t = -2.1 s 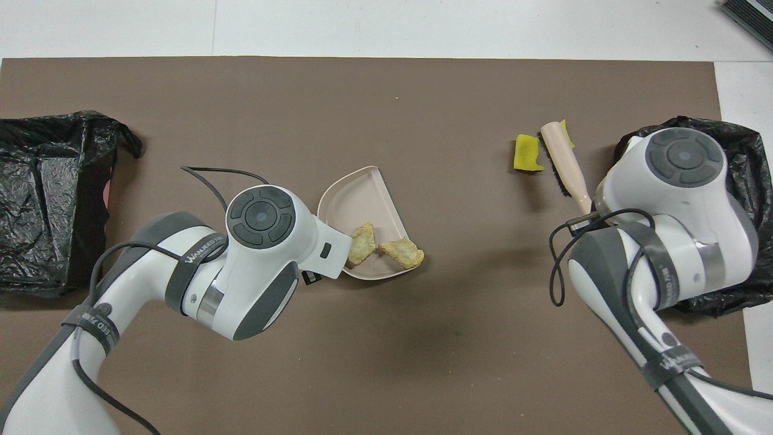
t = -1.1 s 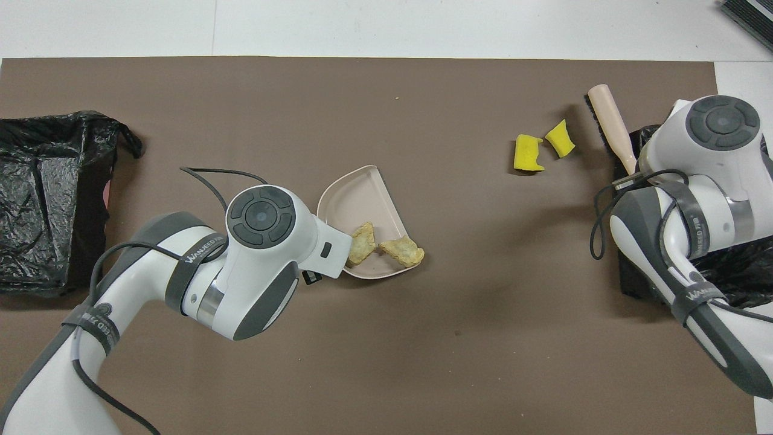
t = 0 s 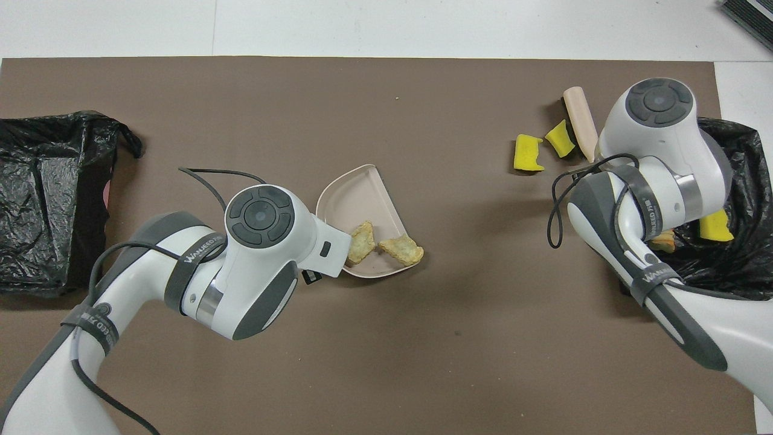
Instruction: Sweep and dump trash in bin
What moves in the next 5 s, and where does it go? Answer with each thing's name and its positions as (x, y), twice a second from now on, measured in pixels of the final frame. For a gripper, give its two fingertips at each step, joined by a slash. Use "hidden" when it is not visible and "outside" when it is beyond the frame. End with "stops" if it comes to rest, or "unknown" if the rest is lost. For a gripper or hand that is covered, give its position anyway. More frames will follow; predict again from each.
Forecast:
beige dustpan: (354, 228) (354, 228) (354, 228) (353, 228) (347, 222) (335, 207) (331, 201) (334, 201) (334, 201) (329, 201) (320, 196)
beige hand brush: (594, 157) (520, 183) (448, 215) (399, 244) (398, 234) (409, 219) (417, 214) (425, 206) (405, 206) (378, 213) (375, 208)
larger yellow sponge piece: (528, 152) (485, 173) (414, 203) (369, 227) (365, 216) (365, 197) (362, 190) (365, 190) (360, 193) (340, 196) (334, 190)
smaller yellow sponge piece: (559, 138) (501, 157) (428, 188) (378, 212) (372, 200) (378, 180) (375, 174) (377, 173) (369, 177) (347, 183) (340, 178)
pale bread chunk: (360, 243) (360, 243) (360, 243) (358, 244) (355, 237) (348, 223) (344, 217) (347, 217) (345, 218) (337, 217) (330, 210)
pale bread chunk: (402, 250) (402, 250) (397, 252) (383, 255) (379, 247) (379, 228) (375, 221) (377, 220) (374, 223) (362, 225) (356, 220)
robot's left gripper: (309, 255)/(303, 242) (309, 255)/(303, 241) (309, 255)/(303, 241) (309, 255)/(303, 241) (309, 254)/(302, 241) (304, 247)/(294, 236) (299, 240)/(289, 229) (304, 240)/(294, 229) (304, 242)/(294, 231) (302, 243)/(292, 232) (293, 234)/(282, 225)
robot's right gripper: (611, 183)/(598, 186) (535, 209)/(523, 211) (458, 245)/(445, 246) (413, 276)/(400, 278) (415, 267)/(402, 268) (427, 256)/(414, 258) (429, 253)/(416, 256) (454, 233)/(441, 237) (420, 232)/(408, 236) (391, 247)/(379, 251) (394, 238)/(382, 242)

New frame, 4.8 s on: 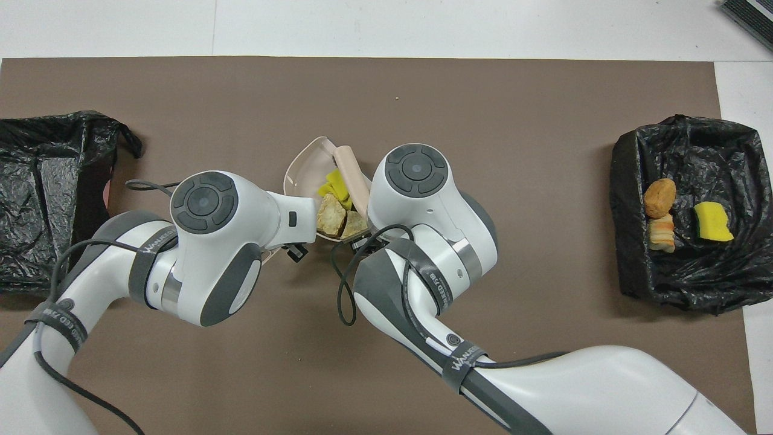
beige dustpan: (321, 198) (318, 190) (316, 184) (316, 194) (317, 199) (319, 202) (318, 202) (303, 186) (294, 178) (270, 170) (172, 154)
beige hand brush: (373, 213) (378, 202) (379, 198) (379, 195) (382, 198) (365, 214) (353, 223) (356, 227) (383, 219) (430, 249) (400, 293)
larger yellow sponge piece: (332, 195) (337, 182) (336, 174) (338, 185) (339, 191) (340, 197) (338, 198) (327, 173) (319, 163) (293, 153) (199, 133)
smaller yellow sponge piece: (338, 182) (343, 170) (342, 164) (340, 169) (340, 174) (344, 187) (343, 188) (335, 155) (328, 142) (301, 129) (209, 105)
pale bread chunk: (330, 214) (329, 203) (327, 195) (326, 207) (327, 213) (326, 217) (323, 219) (310, 202) (304, 192) (278, 181) (186, 166)
pale bread chunk: (355, 224) (356, 211) (354, 203) (357, 213) (358, 217) (355, 222) (353, 222) (345, 203) (339, 195) (313, 182) (223, 164)
robot's left gripper: (294, 238)/(284, 228) (295, 223)/(284, 213) (294, 214)/(283, 204) (290, 234)/(280, 224) (296, 255)/(271, 233) (296, 258)/(274, 239) (289, 252)/(279, 243) (272, 238)/(261, 229) (265, 232)/(253, 223) (244, 227)/(232, 218) (141, 217)/(127, 208)
robot's right gripper: (389, 244)/(377, 248) (396, 233)/(385, 238) (400, 229)/(389, 235) (406, 225)/(394, 231) (408, 227)/(397, 234) (400, 237)/(389, 245) (380, 260)/(370, 269) (393, 257)/(382, 265) (412, 249)/(400, 257) (456, 284)/(443, 290) (416, 337)/(402, 338)

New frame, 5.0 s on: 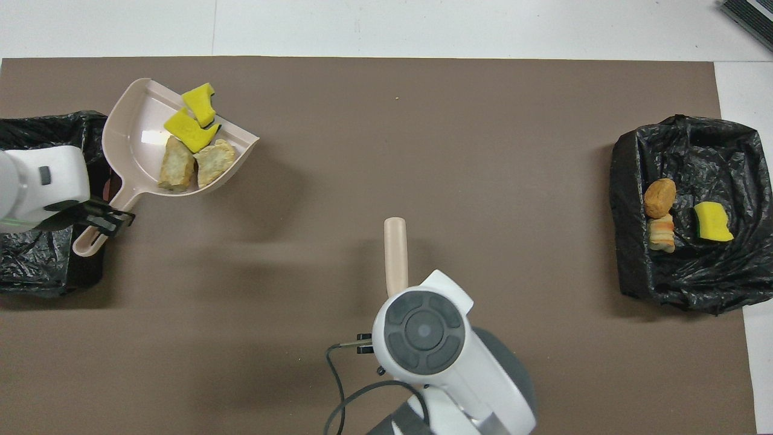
beige dustpan: (162, 152) (52, 177) (5, 216) (0, 248) hidden (0, 169) (28, 124) (109, 78) (223, 97) (334, 134) (370, 168)
beige hand brush: (396, 297) (366, 336) (356, 345) stops
larger yellow sponge piece: (190, 130) (83, 161) (19, 203) (13, 224) (25, 223) stops
smaller yellow sponge piece: (199, 103) (108, 133) (97, 193) (116, 217) (116, 217) (116, 217) (116, 217) (116, 217) hidden (116, 217) (116, 217)
pale bread chunk: (176, 164) (60, 194) (0, 226) hidden (2, 260) stops
pale bread chunk: (214, 162) (99, 197) (28, 240) (17, 260) (25, 264) stops
robot's left gripper: (129, 218)/(114, 209) outside outside outside outside outside outside (56, 143)/(35, 133) (223, 164)/(204, 161) (347, 186)/(331, 187) (376, 215)/(361, 215)
robot's right gripper: (409, 342)/(395, 343) (370, 379)/(356, 378) (365, 384)/(352, 384) (365, 383)/(352, 384) (367, 381)/(353, 381) (369, 377)/(345, 378) (399, 318)/(363, 313) (460, 285)/(410, 270) (498, 254)/(445, 238) (589, 214)/(529, 202) (660, 192)/(595, 178)

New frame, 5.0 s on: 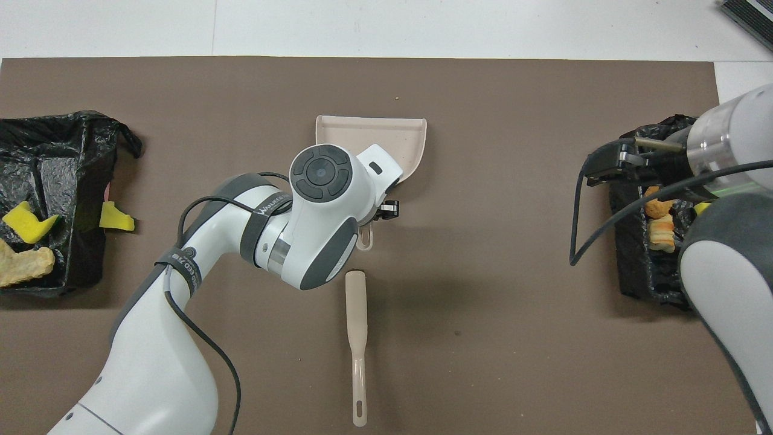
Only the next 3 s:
robot's left gripper: (375, 214)/(361, 214) (384, 218)/(356, 218) (314, 178)/(265, 183) (201, 186)/(145, 185) (122, 204)/(56, 201) (103, 212)/(33, 209) (102, 215)/(32, 211)
robot's right gripper: (658, 193)/(593, 179) (699, 191)/(629, 178) (710, 222)/(639, 207) (708, 234)/(637, 219) (712, 230)/(642, 215) stops

